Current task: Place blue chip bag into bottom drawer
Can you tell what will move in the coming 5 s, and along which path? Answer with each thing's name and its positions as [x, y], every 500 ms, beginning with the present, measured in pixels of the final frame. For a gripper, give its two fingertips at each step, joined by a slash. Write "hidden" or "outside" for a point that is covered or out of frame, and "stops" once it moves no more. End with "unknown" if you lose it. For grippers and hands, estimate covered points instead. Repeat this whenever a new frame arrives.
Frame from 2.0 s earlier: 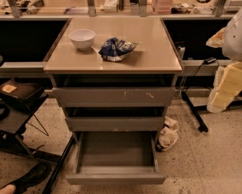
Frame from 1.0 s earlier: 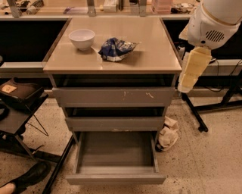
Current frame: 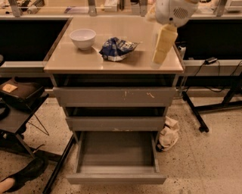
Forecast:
robot gripper: [155, 66]/[147, 18] [125, 55]/[117, 12] [115, 48]/[106, 6] [115, 48]/[110, 13] [115, 48]/[114, 21] [114, 51]/[117, 29] [112, 59]/[116, 37] [112, 59]/[115, 38] [112, 56]/[115, 41] [113, 51]/[114, 45] [113, 49]/[114, 46]

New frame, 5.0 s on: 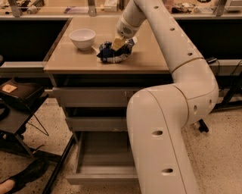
blue chip bag: [116, 51] [122, 42] [127, 33] [132, 11] [133, 5] [127, 21] [118, 40] [133, 70] [137, 79] [132, 101] [127, 125]
robot gripper: [113, 49]/[114, 46] [119, 40]/[119, 36] [124, 30]/[124, 27] [130, 8]/[129, 5] [131, 2]/[130, 0] [126, 17]/[127, 13] [117, 36]/[120, 30] [132, 66]/[135, 60] [136, 75]/[140, 70] [130, 98]/[133, 92] [127, 122]/[129, 117]

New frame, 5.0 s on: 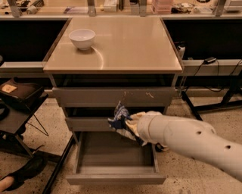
blue chip bag: [127, 125] [133, 140] [135, 143] [135, 141] [135, 139] [136, 141] [137, 145] [138, 159] [132, 160] [123, 157] [113, 153]
robot gripper: [127, 122]/[129, 117] [132, 137]/[135, 133] [134, 141]/[137, 137] [134, 140]/[136, 136] [134, 139]/[136, 135] [135, 141]/[137, 137] [136, 145]/[138, 142] [137, 157]/[139, 154] [131, 159]/[133, 156] [122, 155]/[123, 152] [113, 152]/[113, 149]

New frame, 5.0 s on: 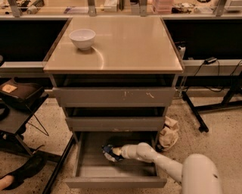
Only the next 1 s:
blue chip bag: [113, 153] [111, 151] [109, 149]
robot gripper: [113, 152]/[113, 149] [111, 149]/[112, 147] [109, 147]/[110, 145]

